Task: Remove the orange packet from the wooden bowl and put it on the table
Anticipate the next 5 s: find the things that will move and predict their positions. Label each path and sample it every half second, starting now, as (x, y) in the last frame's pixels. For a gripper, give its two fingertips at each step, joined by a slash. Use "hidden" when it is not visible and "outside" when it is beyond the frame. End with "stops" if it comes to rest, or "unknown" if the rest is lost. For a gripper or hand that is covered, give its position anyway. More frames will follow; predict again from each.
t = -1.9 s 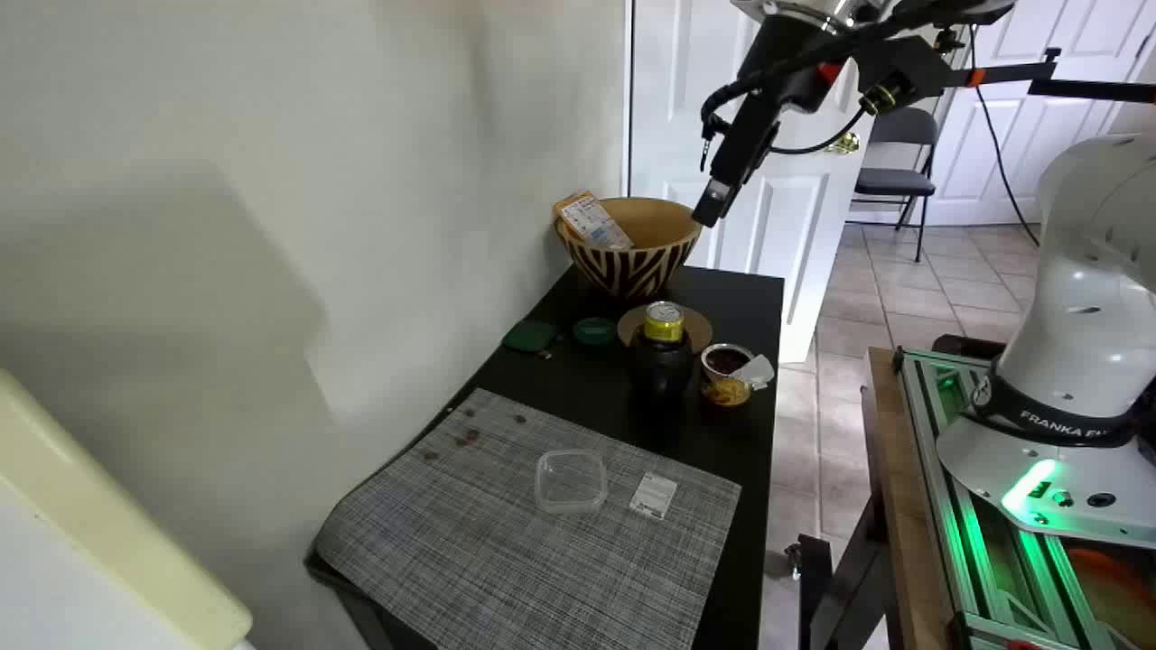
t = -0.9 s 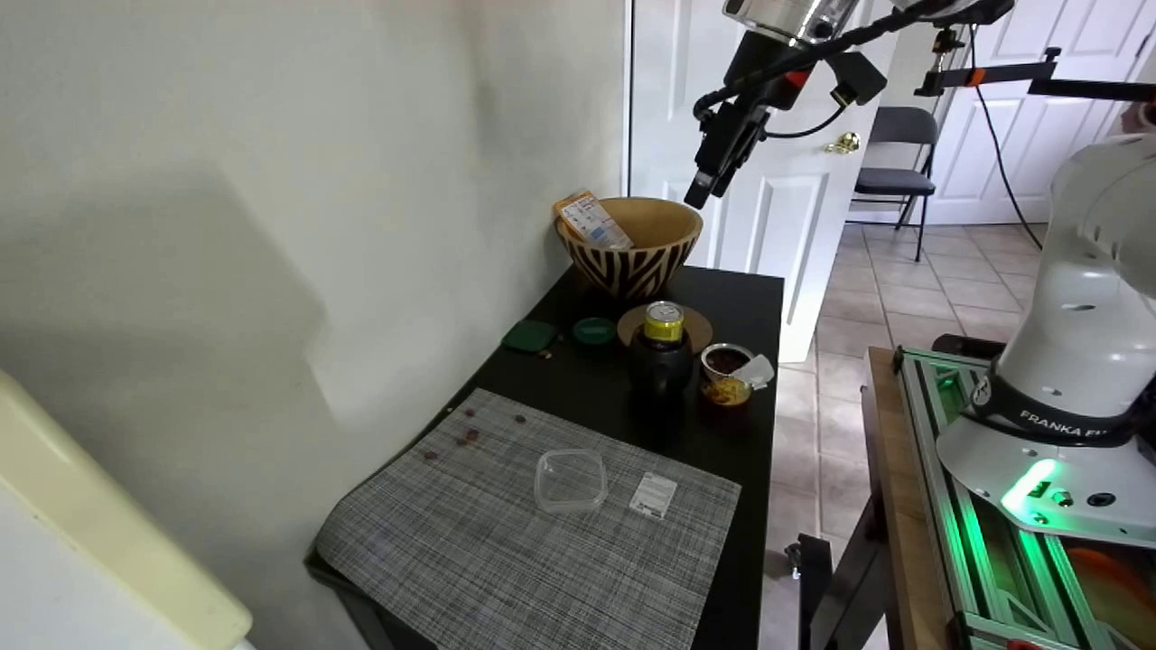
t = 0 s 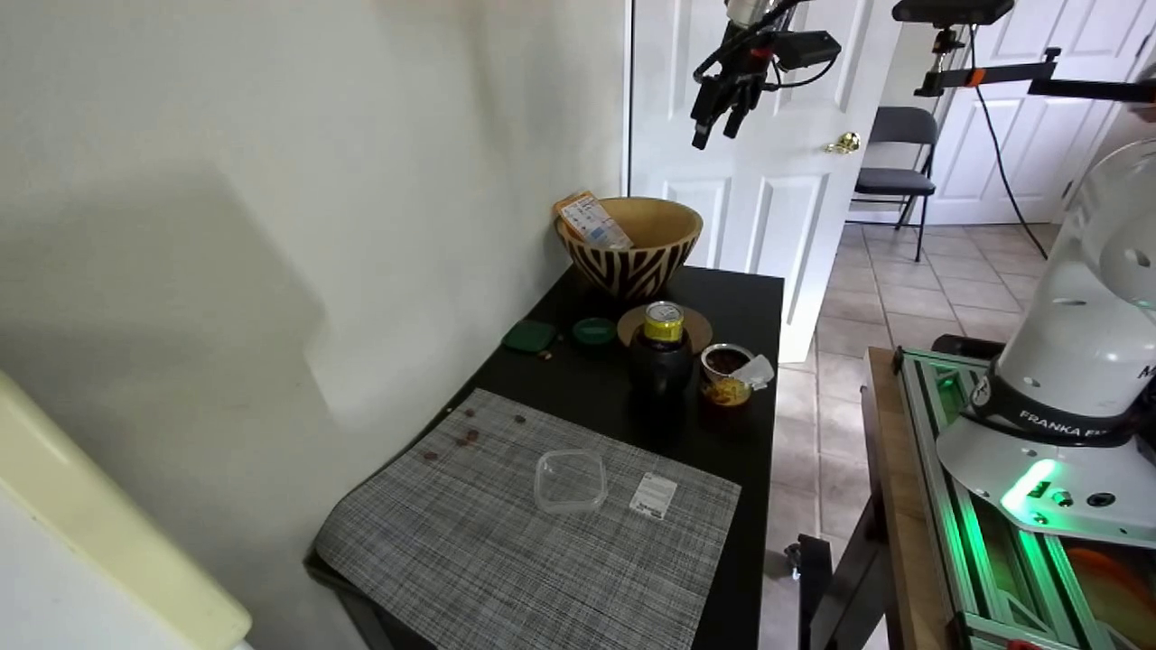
gripper: (728, 137)/(700, 148) (726, 135)/(697, 147) (712, 132)/(678, 145) (673, 133)/(636, 146) (663, 139)/(627, 152) (633, 174)/(599, 187) (627, 179)/(594, 192) (607, 184)/(575, 199) (596, 198)/(565, 216) (588, 198)/(558, 217) (585, 198)/(556, 216)

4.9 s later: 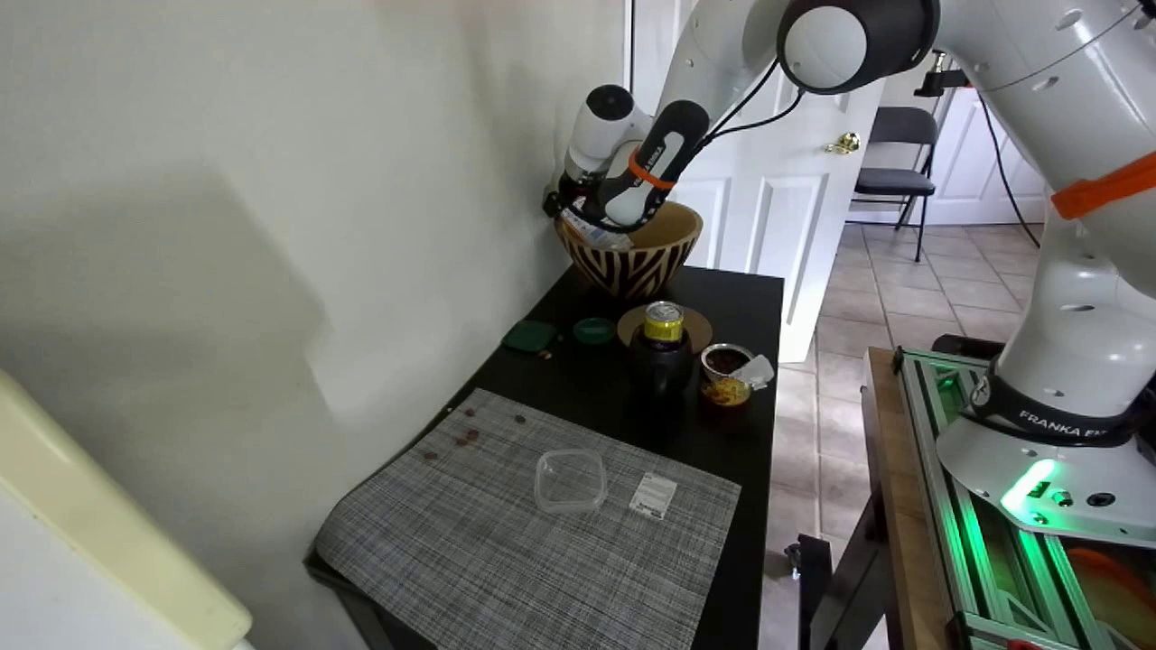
orange packet: (596, 227) (598, 222) (599, 211) (593, 168) (587, 126) (571, 94) (550, 94) (538, 148) (498, 201) (466, 244) (512, 282)
gripper: (585, 198)/(555, 217) (582, 200)/(563, 212) (573, 201)/(571, 202) (587, 193)/(586, 194) (607, 102)/(606, 102) (546, 26)/(544, 27) (544, 32)/(543, 33) (556, 103)/(555, 104) (481, 191)/(480, 192) (452, 201)/(451, 202) (503, 231)/(501, 232)

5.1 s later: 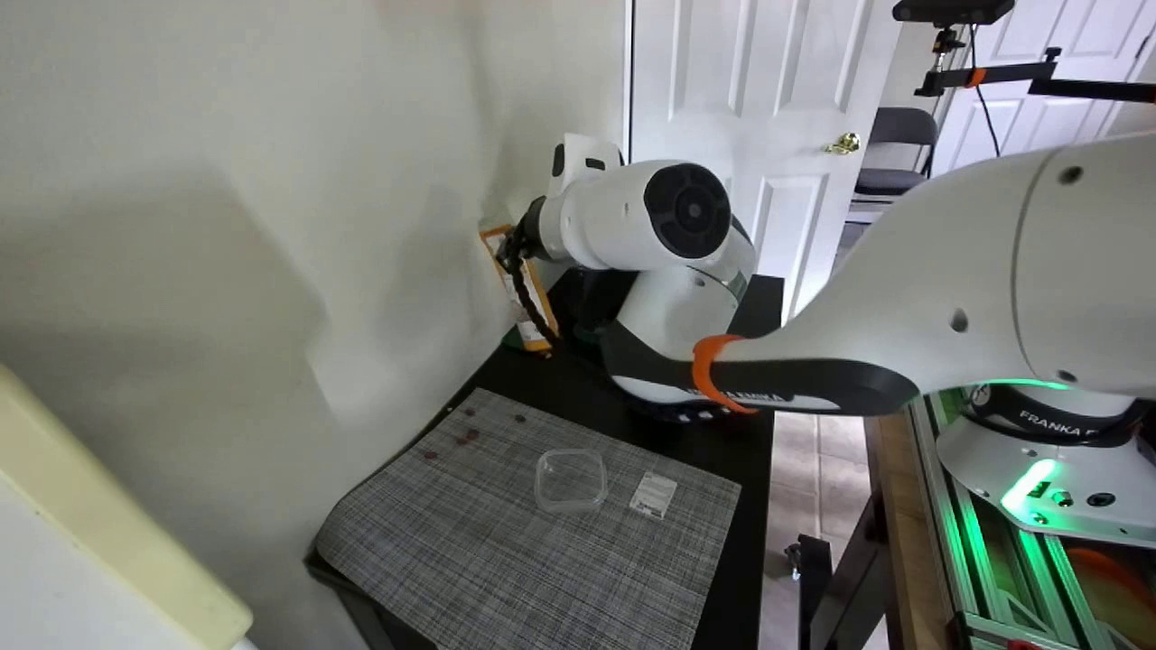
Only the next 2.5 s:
orange packet: (520, 289) (564, 330) (569, 334) stops
gripper: (513, 239)/(512, 240) (556, 283)/(555, 284) (561, 280)/(560, 281) (556, 281)/(555, 282) (544, 272)/(523, 297) (564, 204)/(515, 246)

